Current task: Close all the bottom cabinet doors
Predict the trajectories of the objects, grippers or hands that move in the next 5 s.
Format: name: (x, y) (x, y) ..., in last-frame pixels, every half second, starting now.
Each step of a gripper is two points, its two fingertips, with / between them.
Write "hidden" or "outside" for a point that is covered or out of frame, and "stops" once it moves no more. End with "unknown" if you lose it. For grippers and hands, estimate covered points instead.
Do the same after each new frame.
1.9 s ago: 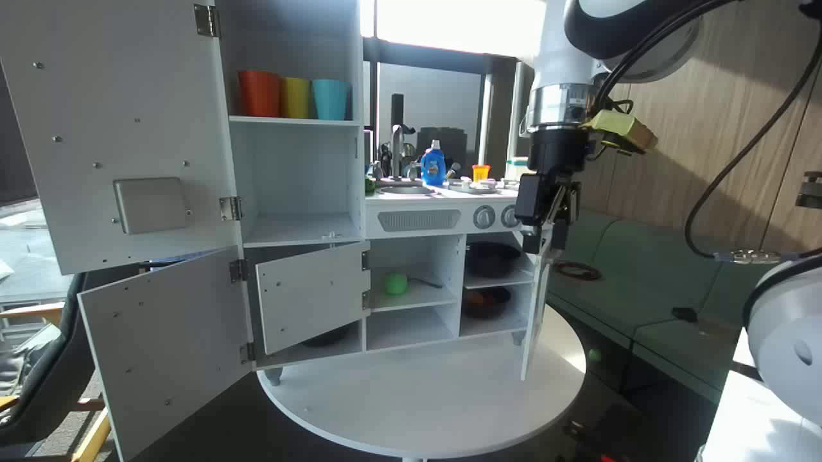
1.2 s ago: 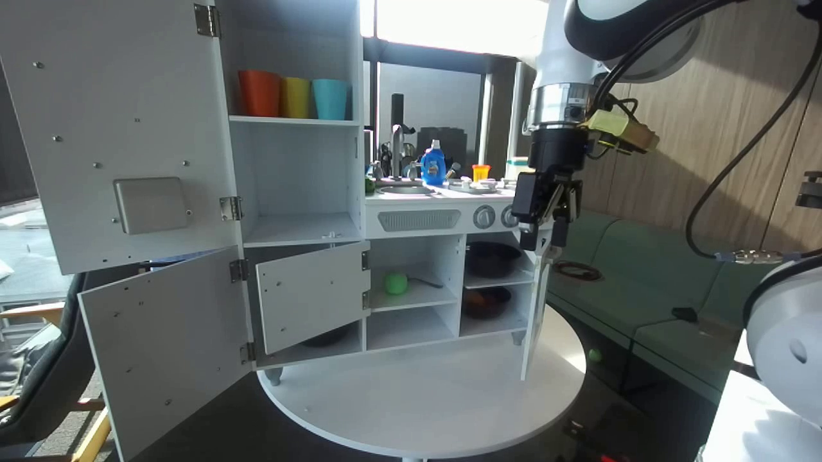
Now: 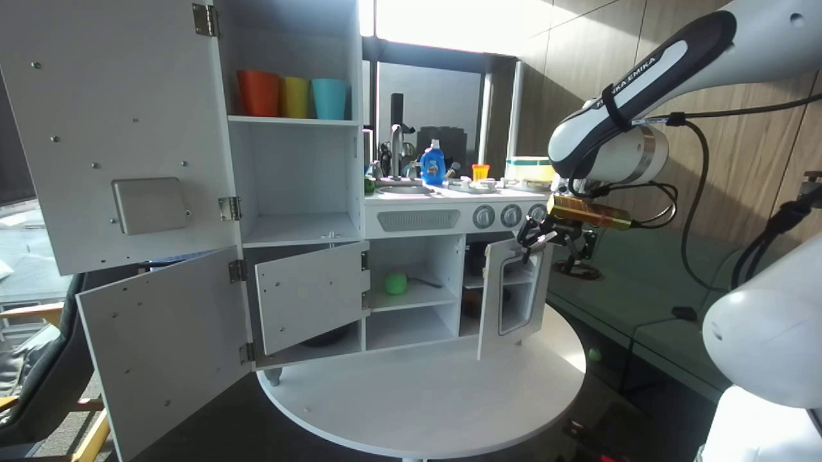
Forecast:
small white cabinet door: (312, 296) (312, 296) (312, 296) (312, 296) (312, 296) (312, 296) (318, 299) (344, 304) (384, 299) (408, 296) (400, 300)
gripper: (567, 272)/(528, 264) (532, 262)/(493, 253) (471, 265)/(423, 262) (390, 264)/(337, 251) (350, 251)/(313, 230) (321, 276)/(287, 254) (320, 287)/(287, 266) (393, 286)/(351, 277) (460, 265)/(417, 261) (497, 244)/(448, 249) (483, 294)/(422, 303)

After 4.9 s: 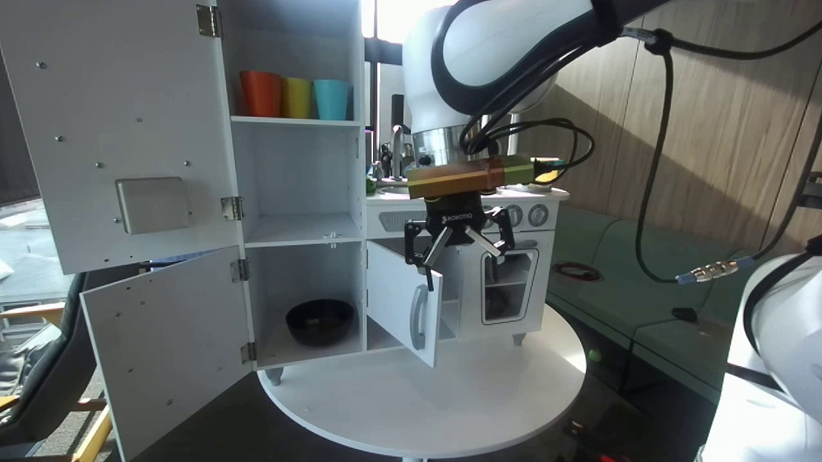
small white cabinet door: (403, 299) (392, 303) (399, 300) (407, 297) (419, 286) (417, 277) stops
gripper: (492, 278)/(435, 287) (416, 319)/(355, 325) (368, 296)/(314, 296) (409, 282)/(364, 290) (428, 267)/(388, 271) (453, 263)/(415, 263) (452, 258)/(415, 255) (450, 256)/(414, 251) (436, 311)/(394, 309) (385, 333)/(329, 334) (319, 249)/(257, 242)

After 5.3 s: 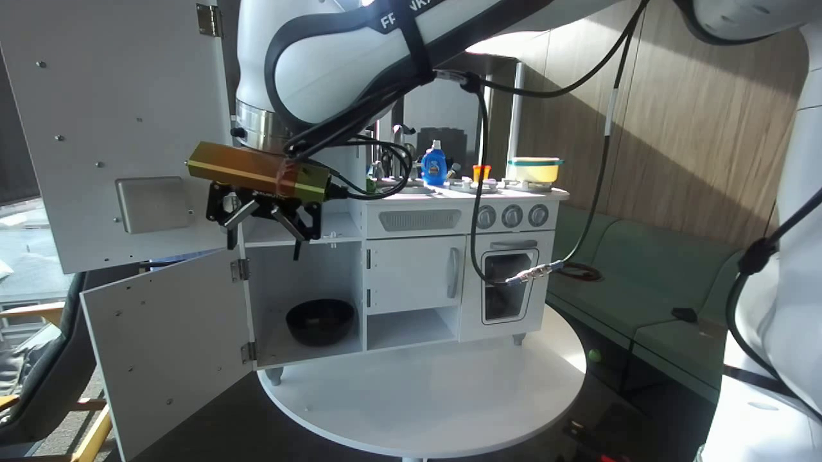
large white cabinet door: (171, 343) (171, 343) (171, 342) (172, 340) (179, 340) (232, 336) (281, 329) (305, 310) stops
gripper: (296, 255)/(237, 246) (255, 263)/(198, 251) (211, 274)/(152, 259) (195, 274)/(140, 259) (208, 281)/(155, 269) (252, 282)/(200, 278) (329, 271)/(282, 276) (381, 249)/(340, 263) (379, 253)/(339, 259) (394, 239)/(352, 240) (423, 208)/(377, 204)

